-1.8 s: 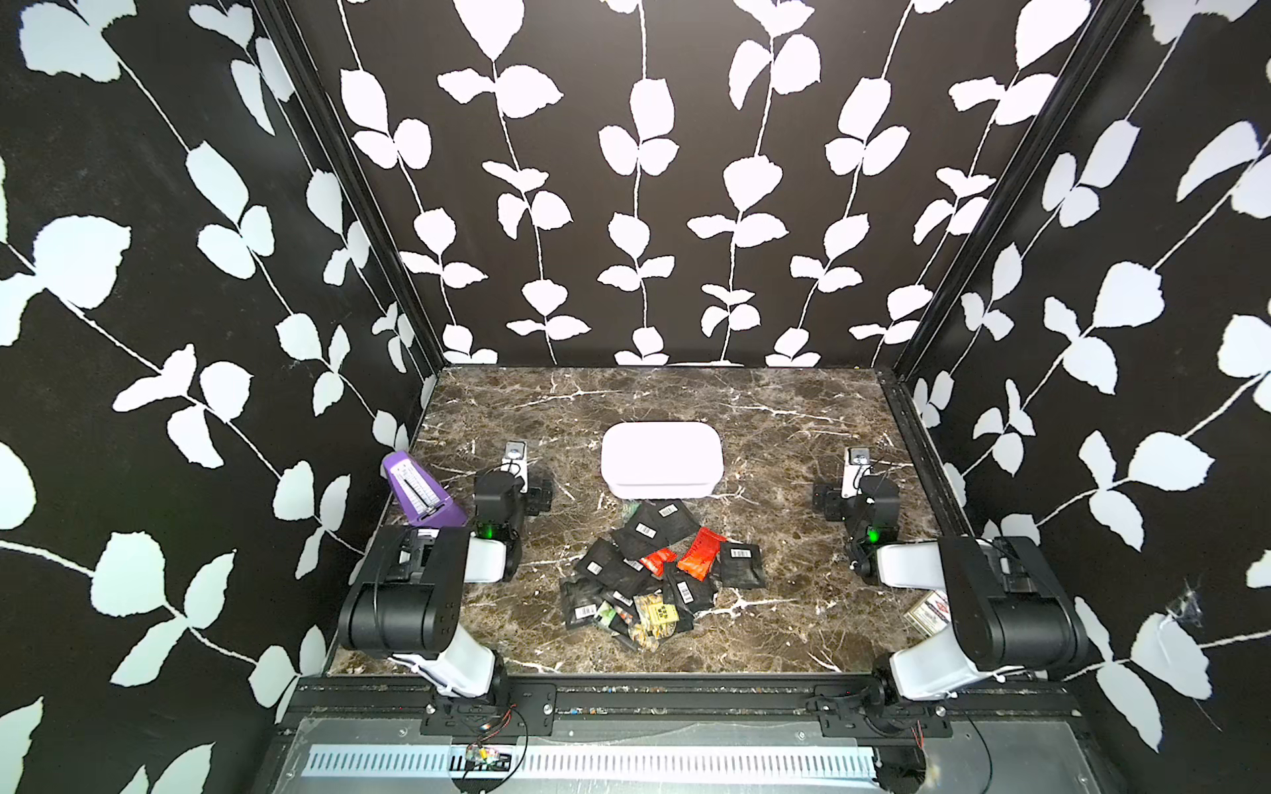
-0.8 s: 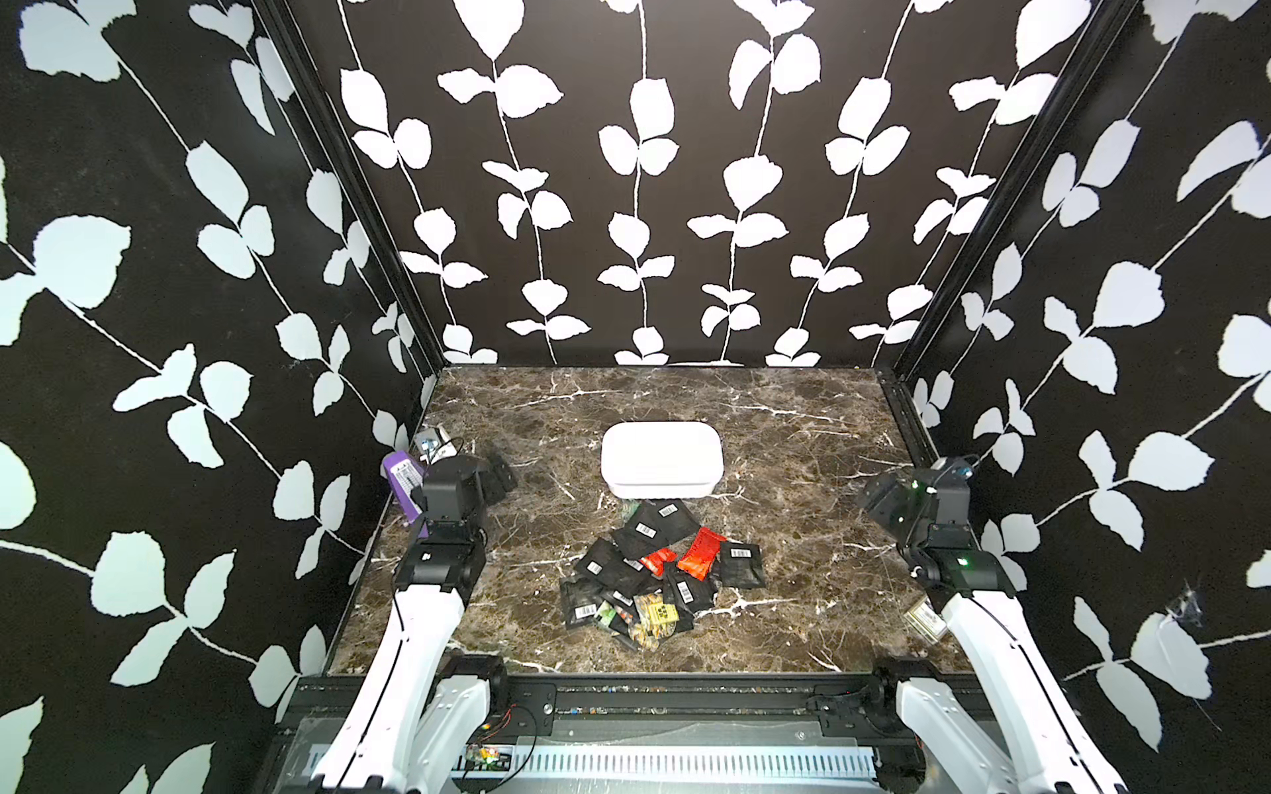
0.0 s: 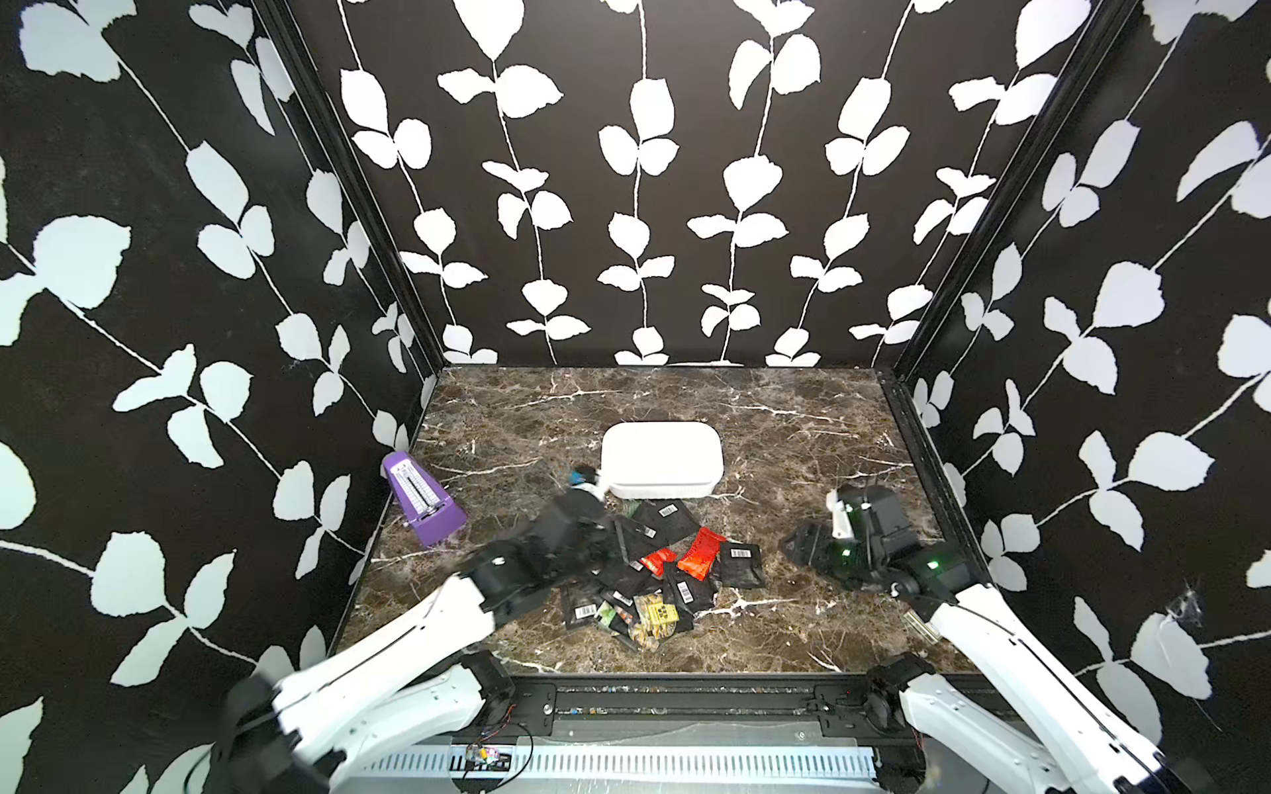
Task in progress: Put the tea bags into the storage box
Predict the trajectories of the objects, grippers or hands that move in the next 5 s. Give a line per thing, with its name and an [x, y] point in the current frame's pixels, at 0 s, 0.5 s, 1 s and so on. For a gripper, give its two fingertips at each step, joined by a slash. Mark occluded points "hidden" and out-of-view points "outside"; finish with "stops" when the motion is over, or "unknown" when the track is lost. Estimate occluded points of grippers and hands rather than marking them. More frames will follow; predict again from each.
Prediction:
black tea bag with barcode label: [741, 564] [741, 564] [741, 564] [741, 564] [743, 565] [736, 551] [713, 514] [691, 477] [677, 458] stops
robot's left gripper: [627, 531]/[642, 527] [720, 557]/[721, 556] [731, 566]/[731, 566] [731, 572]/[731, 572] [726, 577]/[726, 577] [724, 577]/[724, 577] [688, 530]/[703, 528] [629, 542]/[647, 538] [624, 546]/[646, 540] [644, 544]/[659, 540] [733, 545]/[736, 544]
robot's right gripper: [780, 542]/[808, 559] [765, 559]/[785, 573] [756, 563]/[773, 577] [752, 566]/[768, 579] [747, 565]/[761, 575] [756, 580]/[757, 580] [768, 533]/[768, 533] [703, 456]/[703, 456] [682, 452]/[685, 453] [703, 431]/[722, 435] [773, 543]/[793, 549]

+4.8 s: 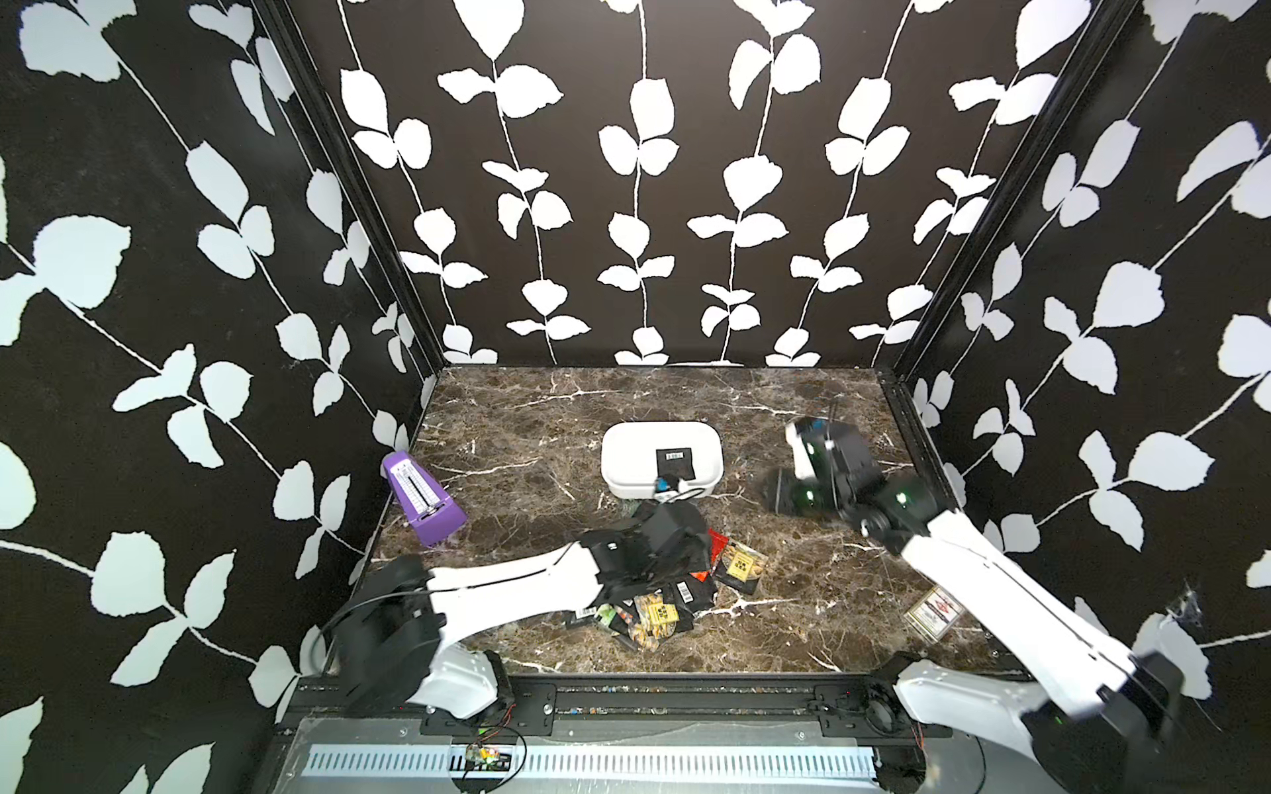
black tea bag with yellow label: [739, 568] [739, 568] [739, 568] [740, 569] [741, 570] [743, 570] [748, 567] [767, 556] [741, 494] [677, 439] [671, 442]
robot's left gripper: [701, 540]/[709, 539] [737, 549]/[737, 549] [731, 558]/[731, 558] [724, 562]/[724, 562] [722, 563]/[722, 563] [722, 563]/[722, 563] [721, 563]/[722, 563] [723, 538]/[734, 538] [645, 540]/[672, 537] [624, 547]/[657, 541] [611, 539]/[645, 534]
robot's right gripper: [754, 486]/[774, 490] [772, 564]/[789, 574] [761, 568]/[777, 578] [755, 567]/[771, 578] [749, 568]/[765, 578] [744, 560]/[755, 567] [752, 567]/[752, 567] [772, 548]/[772, 548] [747, 490]/[747, 490] [683, 425]/[683, 425] [668, 426]/[676, 429]

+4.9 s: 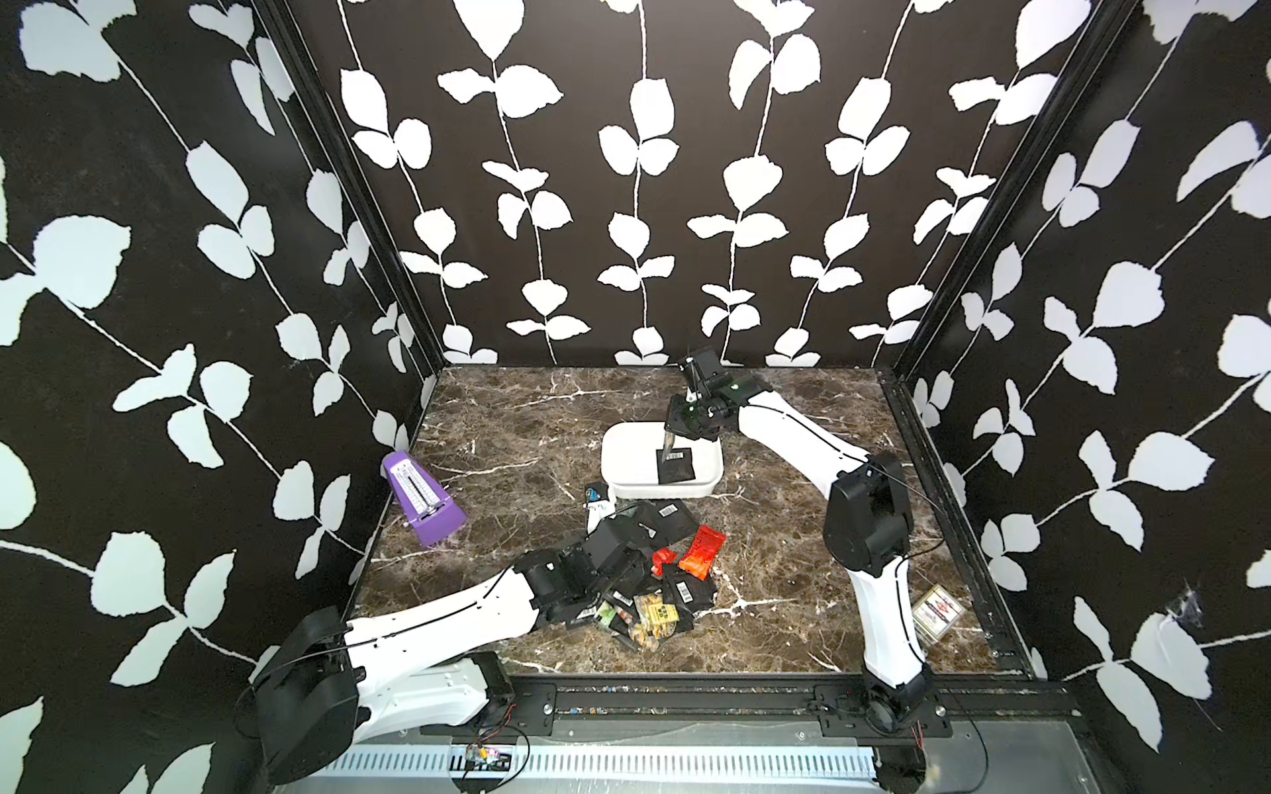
red tea bag: [701, 552] [701, 552] [701, 552] [701, 552] [701, 552] [701, 552] [701, 552] [703, 554] [713, 544] [707, 480] [683, 452]
robot's left gripper: [613, 539]/[647, 534] [618, 531]/[642, 529] [699, 531]/[700, 531] [697, 544]/[697, 544] [691, 553]/[691, 553] [687, 558]/[687, 558] [686, 560]/[686, 560] [687, 561]/[687, 561] [678, 539]/[688, 537] [628, 536]/[648, 533] [626, 548]/[650, 543]
robot's right gripper: [671, 426]/[673, 426] [696, 417]/[711, 420] [753, 511]/[770, 519] [724, 536]/[740, 546] [714, 541]/[729, 552] [708, 545]/[723, 555] [703, 544]/[716, 553] [705, 549]/[708, 551] [717, 542]/[717, 542] [722, 475]/[722, 475] [684, 441]/[684, 441]

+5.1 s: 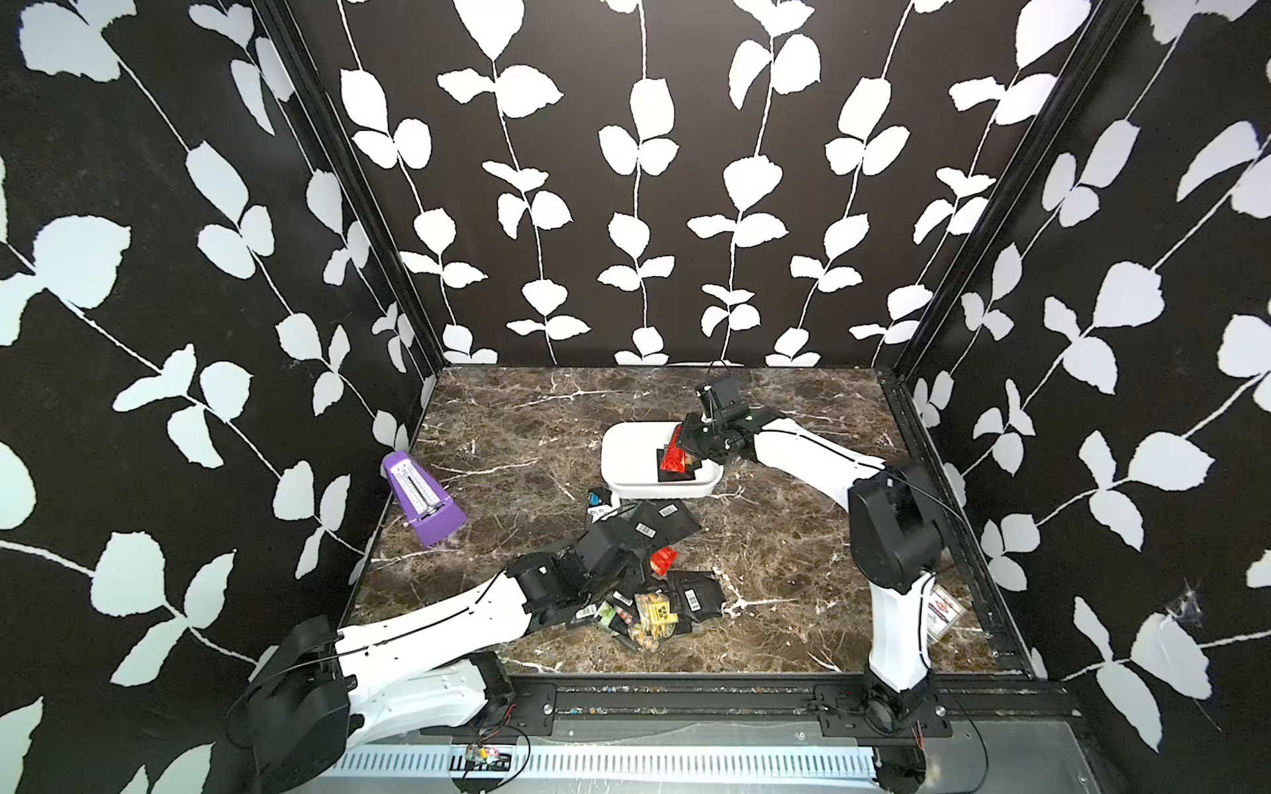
black tea bag with small white label: [693, 597] [693, 597] [693, 597] [693, 597] [693, 597] [695, 597] [697, 596] [701, 594] [707, 587] [714, 576] [701, 515]
robot's left gripper: [626, 549]/[650, 544] [635, 555]/[659, 551] [658, 559]/[671, 558] [682, 575]/[682, 575] [695, 590]/[696, 590] [692, 600]/[692, 600] [689, 604]/[689, 604] [688, 605]/[688, 605] [688, 605]/[688, 605] [692, 575]/[695, 575] [656, 571]/[662, 570]
robot's right gripper: [682, 441]/[682, 441] [684, 433]/[698, 441] [727, 437]/[744, 445] [752, 551]/[769, 559] [723, 585]/[737, 592] [720, 591]/[734, 598] [719, 593]/[732, 601] [717, 595]/[727, 600] [724, 601]/[724, 601] [733, 572]/[733, 572] [738, 506]/[738, 506]

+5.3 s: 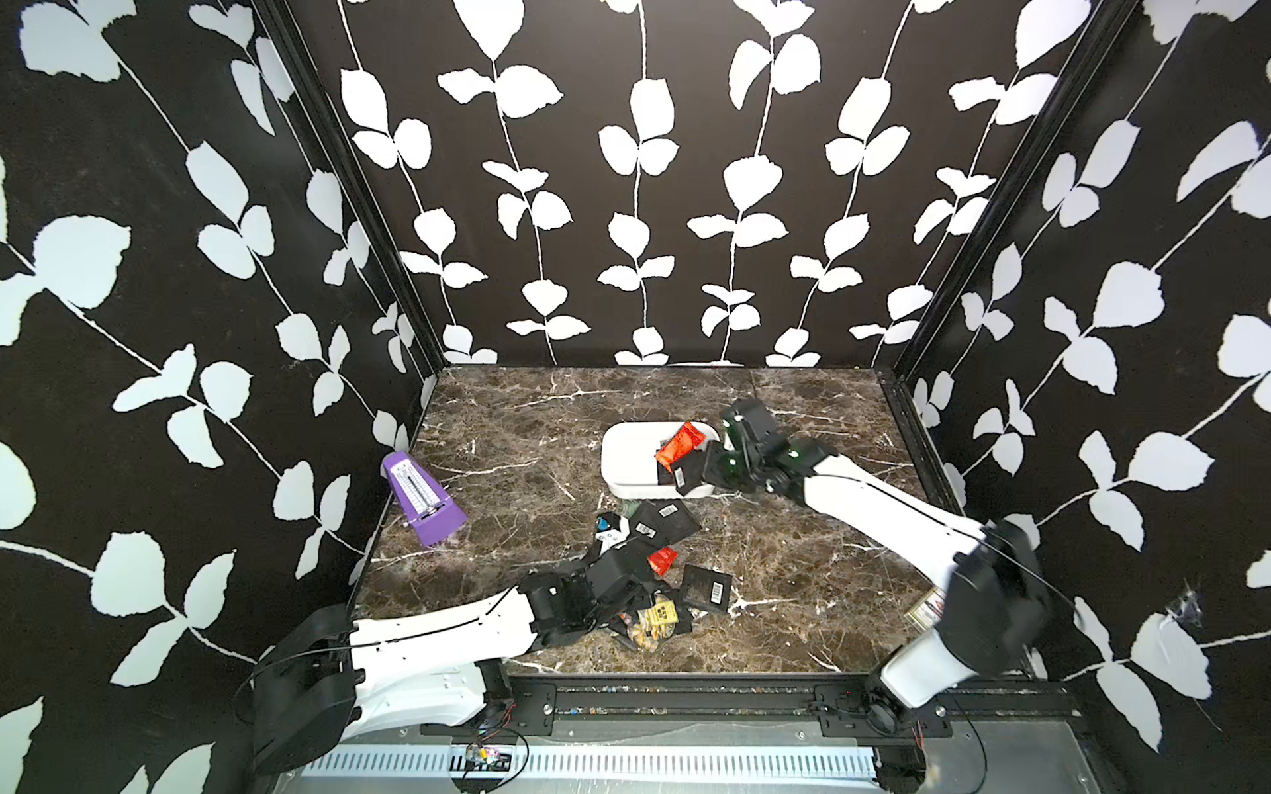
black tea bag with small white label: [691, 470] [661, 473] [643, 474] stops
black tea bag with white label: [705, 588] [705, 588] [705, 588] [705, 588] [705, 588] [705, 588] [706, 588] [709, 588] [712, 588] [714, 566] [716, 530]
robot's left gripper: [645, 575]/[652, 573] [648, 577]/[657, 575] [668, 571]/[671, 571] [689, 580]/[689, 580] [690, 587]/[690, 587] [690, 590]/[690, 590] [688, 594]/[688, 594] [689, 594]/[689, 594] [689, 593]/[689, 593] [684, 591]/[684, 591] [654, 550]/[667, 549]
robot's right gripper: [701, 466]/[701, 466] [668, 440]/[683, 446] [722, 447]/[743, 454] [752, 560]/[772, 570] [732, 577]/[751, 587] [727, 578]/[746, 588] [726, 581]/[745, 590] [717, 574]/[733, 582] [718, 577]/[724, 580] [726, 578]/[726, 578] [736, 526]/[736, 526]

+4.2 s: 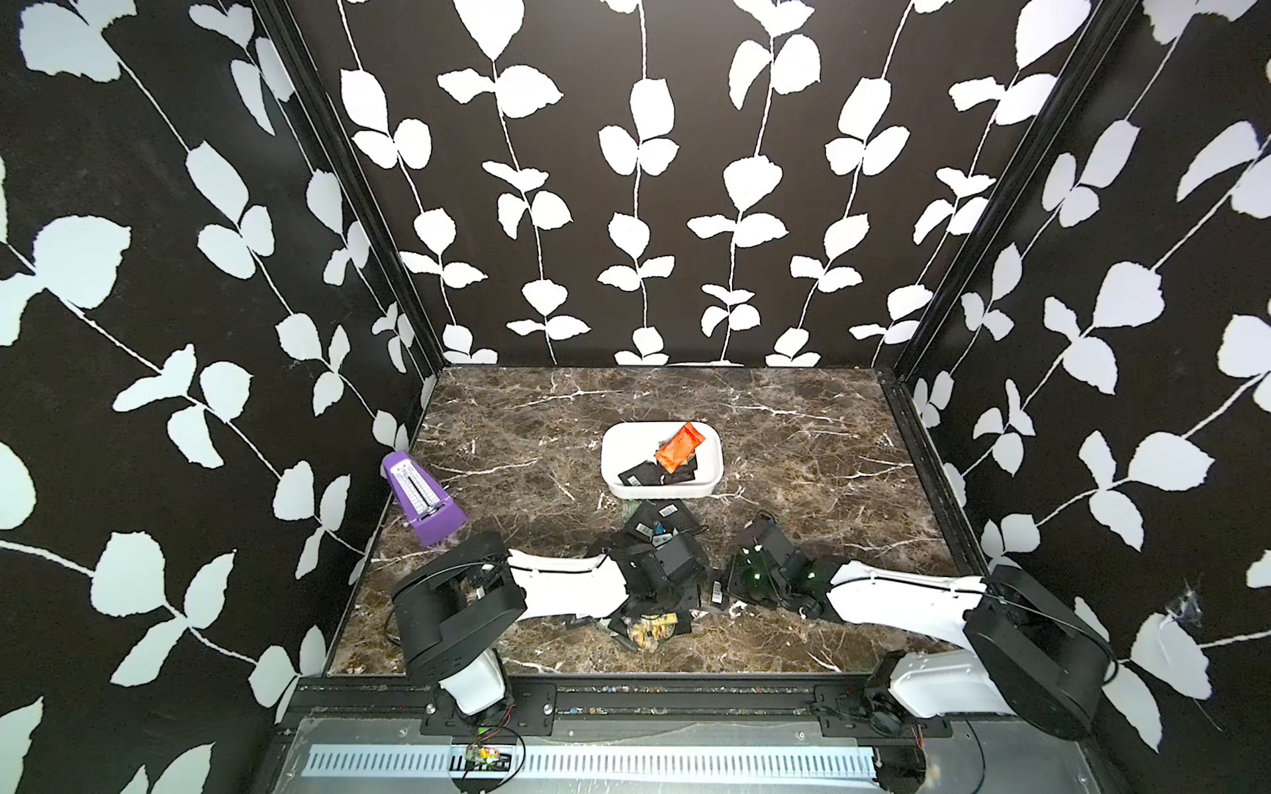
black tea bag with white label: [713, 588] [715, 552] [717, 516] [671, 449] [663, 461] [641, 466] stops
robot's left gripper: [689, 593]/[689, 593] [681, 570]/[686, 570] [624, 562]/[643, 559] [602, 582]/[634, 575] [611, 608]/[641, 600] [637, 614]/[645, 612] [648, 622]/[649, 622] [653, 625]/[654, 625] stops
robot's right gripper: [722, 580]/[722, 580] [730, 559]/[730, 559] [724, 500]/[724, 500] [674, 435]/[674, 435] [666, 429]/[676, 433] [721, 470]/[739, 475] [710, 594]/[729, 599] [690, 601]/[708, 607] [682, 605]/[699, 611] [681, 608]/[692, 612] [687, 612]/[687, 612]

